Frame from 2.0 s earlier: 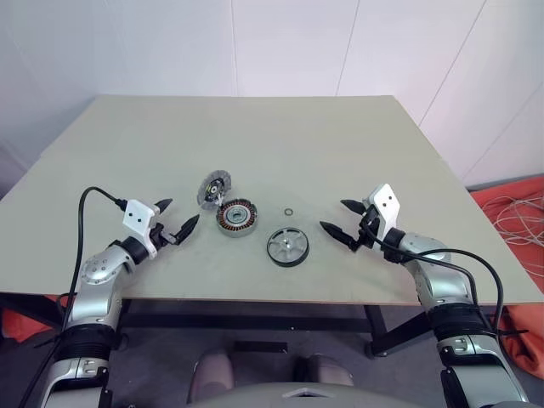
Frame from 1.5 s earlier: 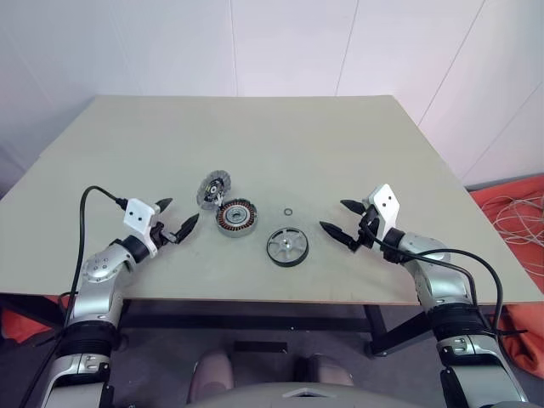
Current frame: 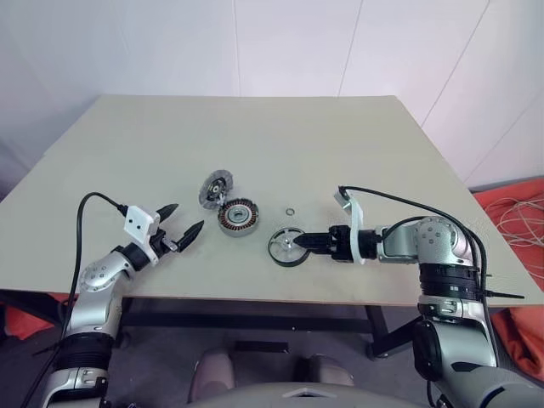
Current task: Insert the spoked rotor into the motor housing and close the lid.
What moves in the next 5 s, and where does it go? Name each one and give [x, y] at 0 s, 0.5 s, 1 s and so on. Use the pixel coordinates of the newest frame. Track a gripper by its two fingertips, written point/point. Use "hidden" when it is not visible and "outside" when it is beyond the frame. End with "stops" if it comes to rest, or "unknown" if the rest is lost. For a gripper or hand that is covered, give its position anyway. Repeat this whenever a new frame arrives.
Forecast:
spoked rotor: [289, 247] [305, 210] [328, 214] [334, 217] [335, 216] [333, 216] hidden hidden [321, 213] stops
left gripper: [178, 204]/[205, 220] [182, 203]/[208, 219] [184, 201]/[210, 218] [186, 199]/[212, 216] [186, 200]/[212, 217] [186, 200]/[212, 218] [187, 201]/[212, 218] [190, 199]/[216, 216] [186, 207]/[212, 223] stops
right gripper: [292, 241]/[297, 244] [319, 204]/[322, 210] [341, 210]/[343, 217] [339, 201]/[351, 225] [333, 192]/[331, 215] [315, 179]/[300, 203] [285, 193]/[277, 226] [267, 207]/[271, 244] [247, 207]/[260, 245] [240, 207]/[255, 241] [240, 205]/[252, 233]

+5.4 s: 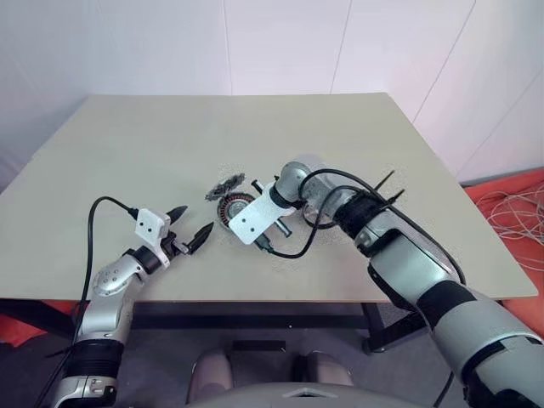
motor housing with copper coils: [237, 212] [254, 222] [251, 229] [251, 236] stops
grey finned motor lid: [225, 187] [246, 190] [246, 196] [242, 202] stops
right gripper: [240, 204]/[251, 228] [255, 211]/[264, 237] [252, 218]/[259, 243] [260, 212]/[269, 251] [303, 190]/[298, 221] [307, 185]/[294, 211] [310, 179]/[291, 200] [309, 180]/[288, 198] [303, 187]/[283, 206] [297, 195]/[277, 213] [294, 202]/[281, 215]

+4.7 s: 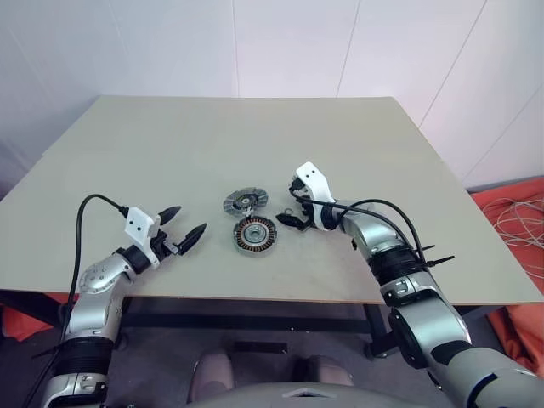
small metal washer: [288, 211] [294, 211] [301, 212] [279, 220] [269, 220] [287, 209] hidden [286, 222] stops
left gripper: [182, 207]/[207, 223] [185, 206]/[210, 222] [188, 206]/[213, 222] [191, 210]/[216, 227] [192, 210]/[217, 228] [193, 207]/[218, 224] stops
right gripper: [294, 198]/[275, 216] [296, 204]/[285, 215] [301, 209]/[296, 215] [280, 217]/[278, 222] [271, 216]/[269, 223] [289, 204]/[284, 215] [292, 198]/[280, 223] [299, 198]/[289, 227] [288, 197]/[283, 236] [283, 208]/[281, 234] [284, 216]/[281, 225]

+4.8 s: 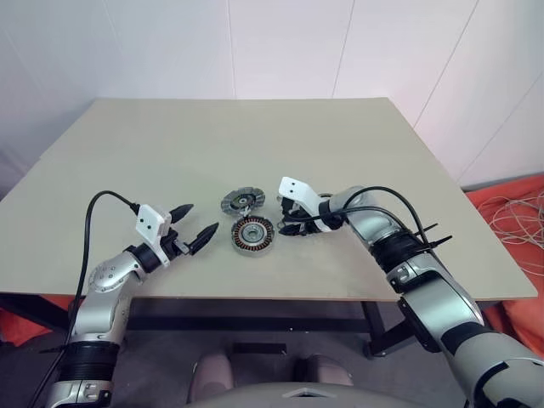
small metal washer: [281, 225] [289, 211] [276, 216] [258, 229] [254, 233] stops
left gripper: [194, 204]/[219, 222] [193, 204]/[219, 222] [192, 212]/[217, 231] [195, 220]/[217, 242] [198, 221]/[219, 245] [199, 220]/[220, 244] [199, 218]/[221, 242] [200, 216]/[221, 240] stops
right gripper: [280, 222]/[278, 231] [289, 208]/[286, 215] [276, 212]/[274, 219] [259, 225]/[257, 231] [255, 229]/[252, 235] stops

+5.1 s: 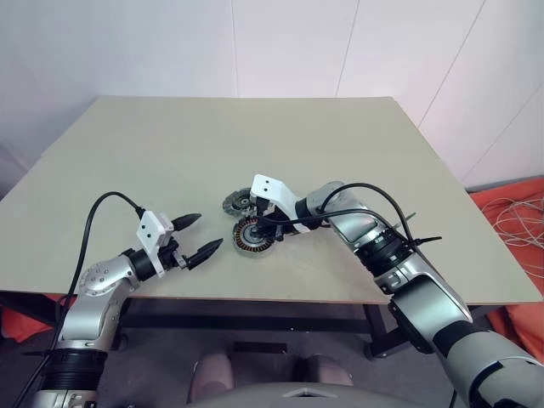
right gripper: [254, 229]/[252, 235] [253, 224]/[251, 239] [251, 218]/[249, 244] [249, 211]/[246, 247] [251, 215]/[248, 237] [253, 228]/[252, 232] [250, 231]/[248, 235] [249, 224]/[247, 228] [251, 229]/[249, 232] [250, 225]/[249, 228] [251, 223]/[250, 228]

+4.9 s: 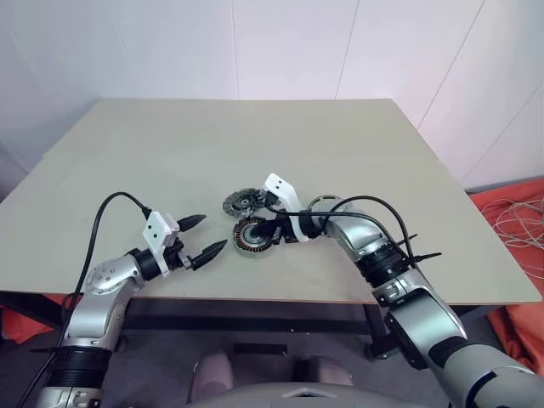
spoked rotor: [327, 212] [327, 212] [327, 212] [327, 212] [327, 212] [327, 212] [327, 208] [327, 204] [293, 216] [259, 213] [259, 216]
left gripper: [207, 215]/[228, 239] [207, 215]/[228, 239] [208, 214]/[229, 238] [205, 213]/[227, 237] [177, 201]/[203, 221] [178, 214]/[203, 233] [186, 216]/[209, 236] [192, 215]/[215, 236] stops
right gripper: [252, 229]/[251, 233] [247, 202]/[245, 206] [250, 220]/[247, 223] [254, 210]/[252, 214] [298, 190]/[299, 193] [334, 197]/[346, 211] [337, 203]/[348, 216] [333, 207]/[338, 215] [302, 223]/[306, 229] [270, 217]/[273, 223] [270, 220]/[274, 225]

